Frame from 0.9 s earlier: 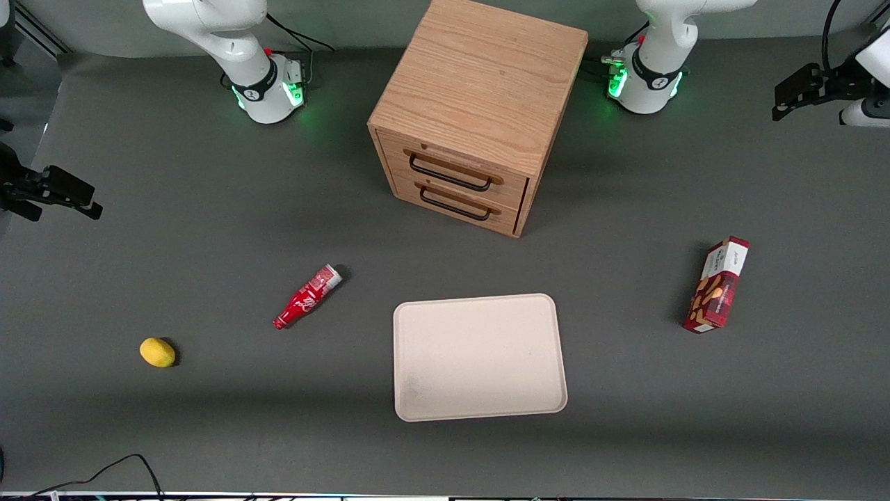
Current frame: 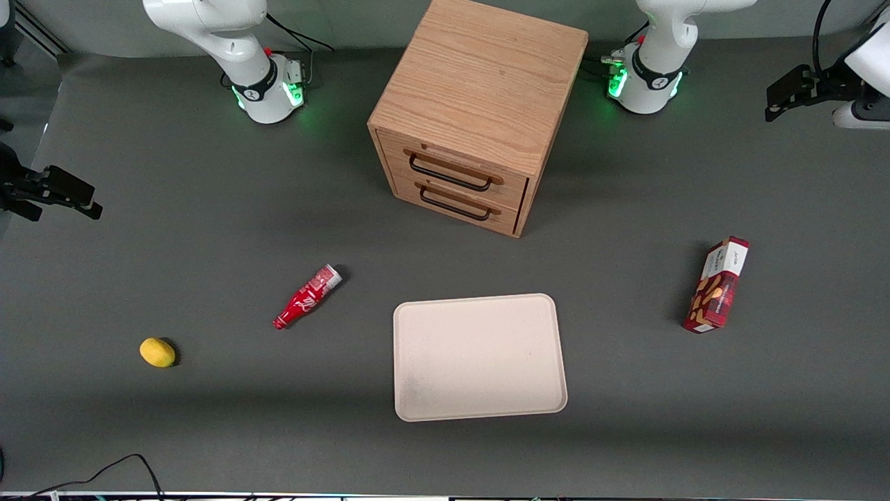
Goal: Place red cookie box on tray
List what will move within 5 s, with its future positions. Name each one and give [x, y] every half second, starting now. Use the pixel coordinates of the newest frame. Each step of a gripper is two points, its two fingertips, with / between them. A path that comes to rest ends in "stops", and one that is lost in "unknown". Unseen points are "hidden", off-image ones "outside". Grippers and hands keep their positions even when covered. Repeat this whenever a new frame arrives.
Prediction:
red cookie box: [716, 284] [716, 284] [716, 284] [716, 284] [716, 284] [716, 284] [734, 279] [757, 251] [702, 258] [599, 299] [564, 341]
gripper: [767, 118]/[829, 120] [784, 126]/[850, 129] [816, 173]/[876, 191] [756, 248]/[798, 269] [712, 274]/[750, 291] [706, 282]/[725, 290] [719, 283]/[728, 286] [759, 254]/[770, 257] [694, 227]/[707, 227] [589, 301]/[600, 299] [556, 344]/[566, 343]

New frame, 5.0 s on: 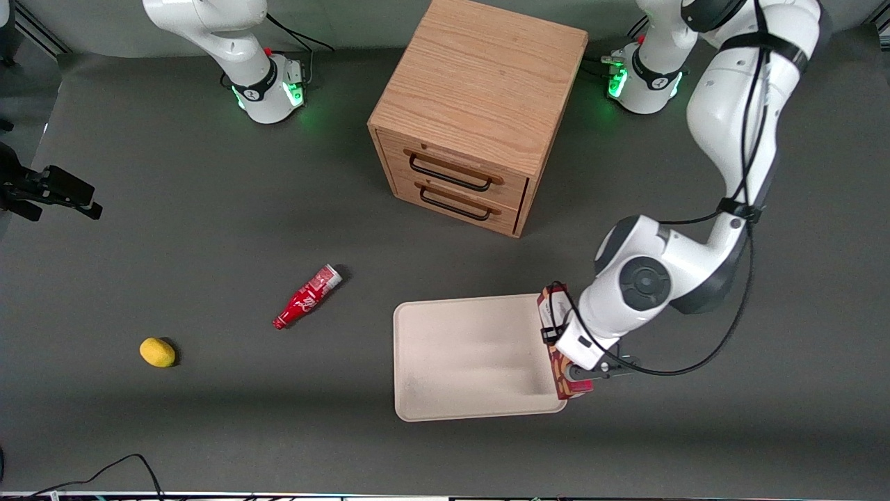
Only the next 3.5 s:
gripper: [558, 342]/[567, 341] [544, 348]/[553, 346] [535, 350]/[568, 345] [553, 337]/[596, 326] [638, 271]/[691, 259] [772, 165]/[836, 163] [772, 134]/[830, 136] [772, 124]/[831, 126]

